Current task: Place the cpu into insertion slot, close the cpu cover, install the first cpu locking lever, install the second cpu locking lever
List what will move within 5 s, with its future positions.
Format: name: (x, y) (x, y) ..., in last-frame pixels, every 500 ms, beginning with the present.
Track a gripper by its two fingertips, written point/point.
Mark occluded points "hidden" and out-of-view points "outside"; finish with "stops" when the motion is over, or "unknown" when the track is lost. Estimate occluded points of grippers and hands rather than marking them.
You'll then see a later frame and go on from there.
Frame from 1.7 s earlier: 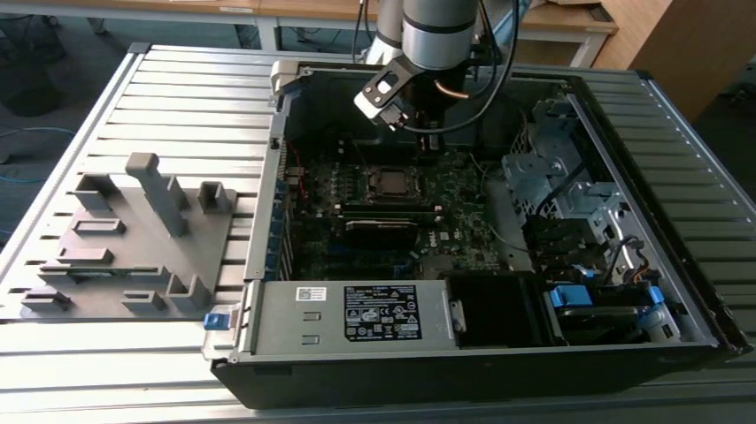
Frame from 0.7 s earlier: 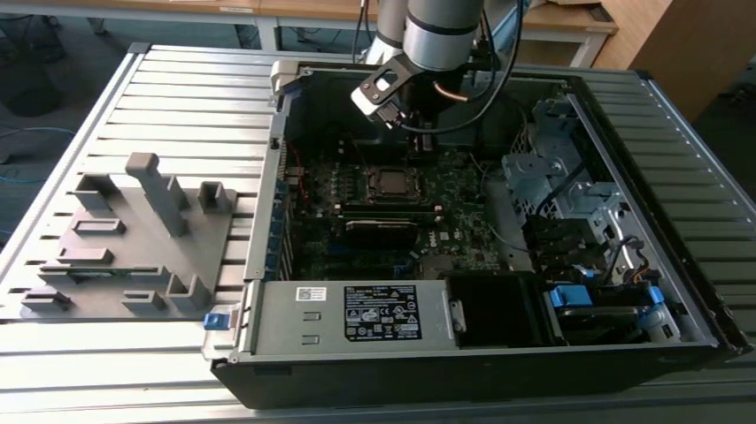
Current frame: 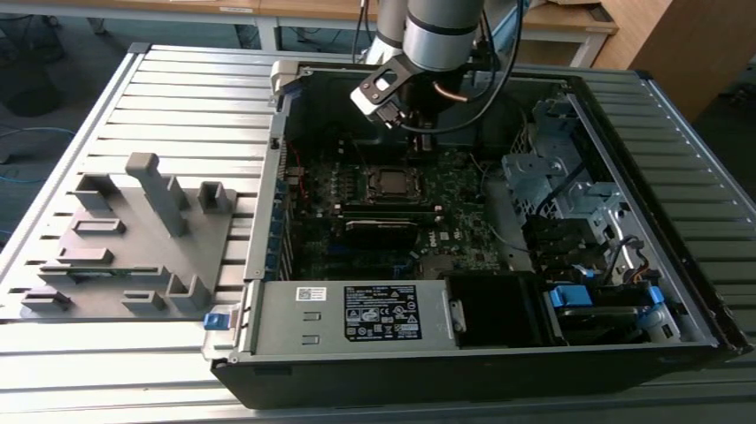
gripper: (414, 165)/(414, 165) (407, 167)/(407, 167) (398, 171)/(398, 171) stops

